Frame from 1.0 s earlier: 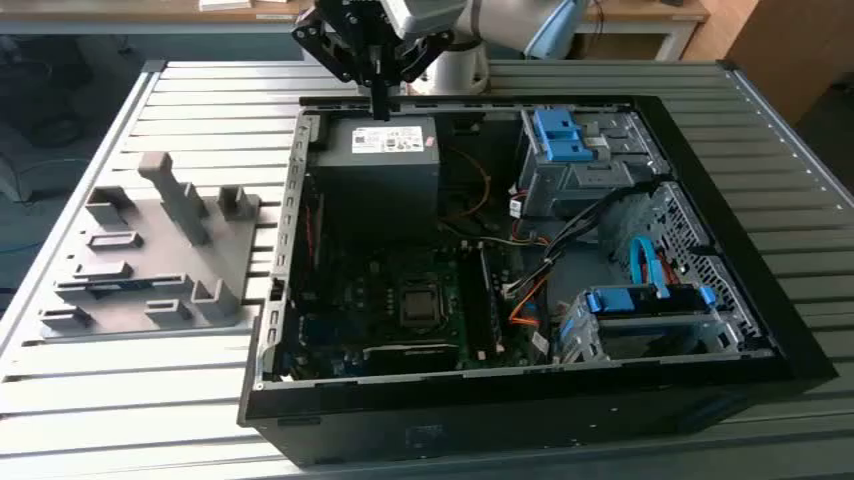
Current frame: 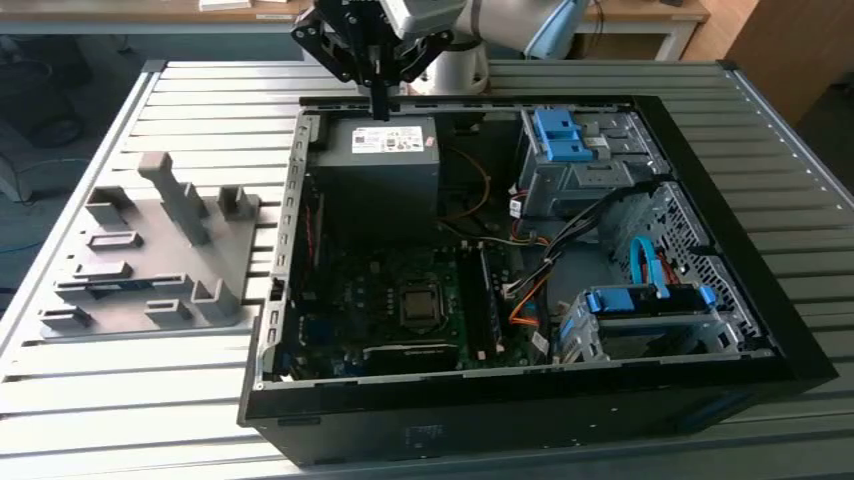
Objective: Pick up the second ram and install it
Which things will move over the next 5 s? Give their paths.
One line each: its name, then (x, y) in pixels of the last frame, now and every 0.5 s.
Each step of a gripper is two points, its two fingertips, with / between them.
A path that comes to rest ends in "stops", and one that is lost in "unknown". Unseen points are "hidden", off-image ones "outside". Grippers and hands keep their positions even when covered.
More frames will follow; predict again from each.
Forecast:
black two-finger gripper: (378, 120)/(386, 120) (354, 120)/(362, 120) (331, 121)/(339, 121) (307, 121)/(316, 121) (284, 121)/(293, 121) (256, 122)/(265, 122) (231, 123)/(240, 123) (211, 124)/(220, 124) (184, 125)/(193, 125) (162, 126)/(172, 126) (142, 127)/(151, 127)

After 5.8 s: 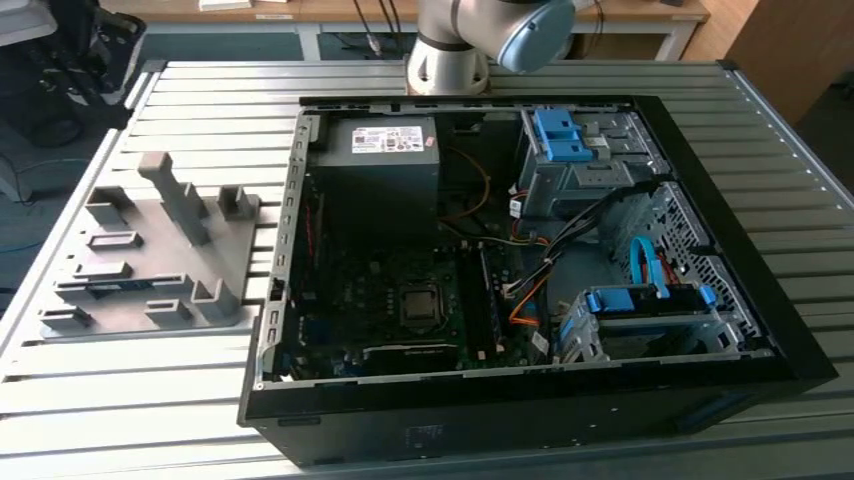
black two-finger gripper: (108, 128)/(117, 128) (85, 129)/(94, 129) (65, 130)/(75, 130) (52, 133)/(61, 133) (56, 139)/(66, 139) (61, 146)/(70, 146) (64, 153)/(73, 153) (65, 159)/(75, 159) (67, 165)/(76, 165) (67, 171)/(76, 171) (66, 175)/(75, 175)

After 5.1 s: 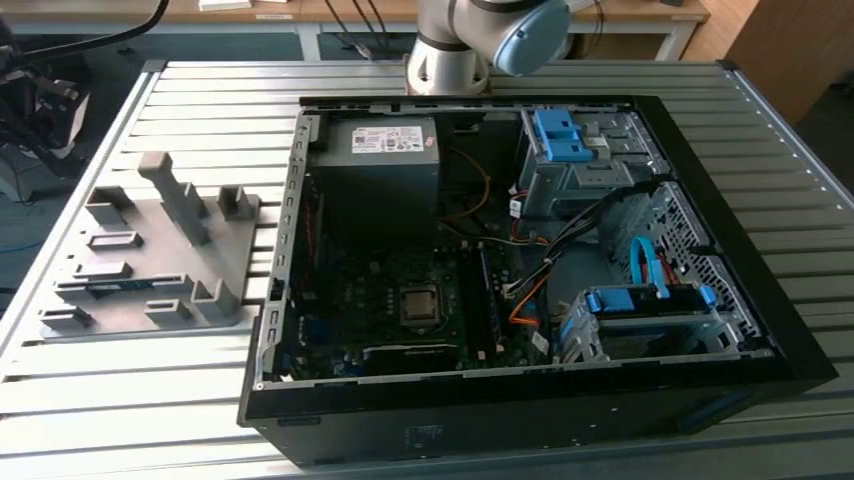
black two-finger gripper: (65, 176)/(75, 176) (65, 177)/(75, 177) (61, 178)/(70, 178) (53, 180)/(63, 180) (52, 185)/(61, 185) (52, 190)/(61, 190) (52, 195)/(61, 195) (52, 199)/(61, 199) (52, 204)/(61, 204) (52, 208)/(61, 208) (52, 212)/(61, 212)

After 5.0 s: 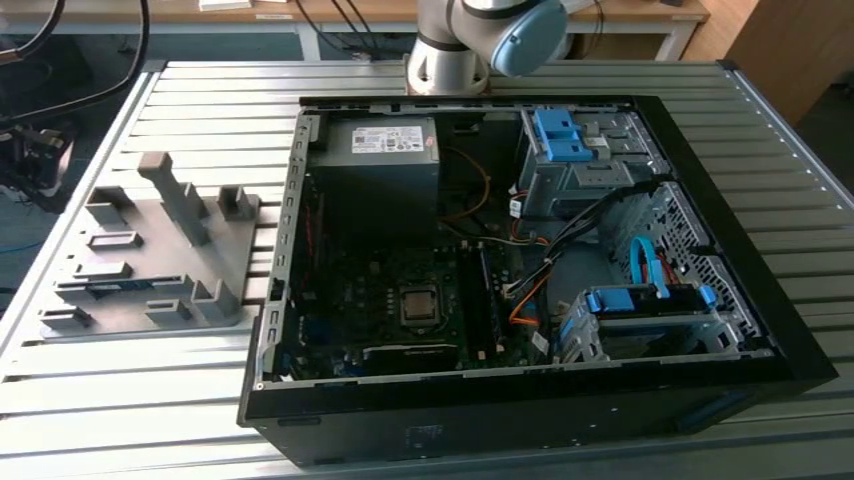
black two-finger gripper: (52, 212)/(61, 212) (56, 217)/(66, 217) (62, 222)/(71, 222) (70, 228)/(79, 228) (78, 233)/(87, 233) (85, 239)/(94, 239) (88, 248)/(97, 248) (89, 255)/(99, 255) (95, 258)/(105, 258) (99, 262)/(109, 262) (102, 268)/(111, 268)

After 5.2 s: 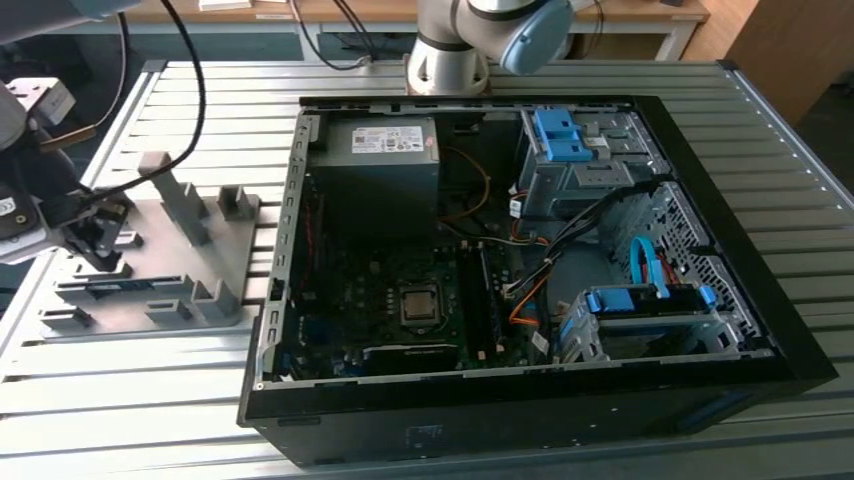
black two-finger gripper: (103, 271)/(112, 271) (105, 272)/(114, 272) (107, 273)/(117, 273) (109, 274)/(119, 274) (111, 275)/(120, 275) (112, 275)/(121, 275) (114, 276)/(123, 275) stops

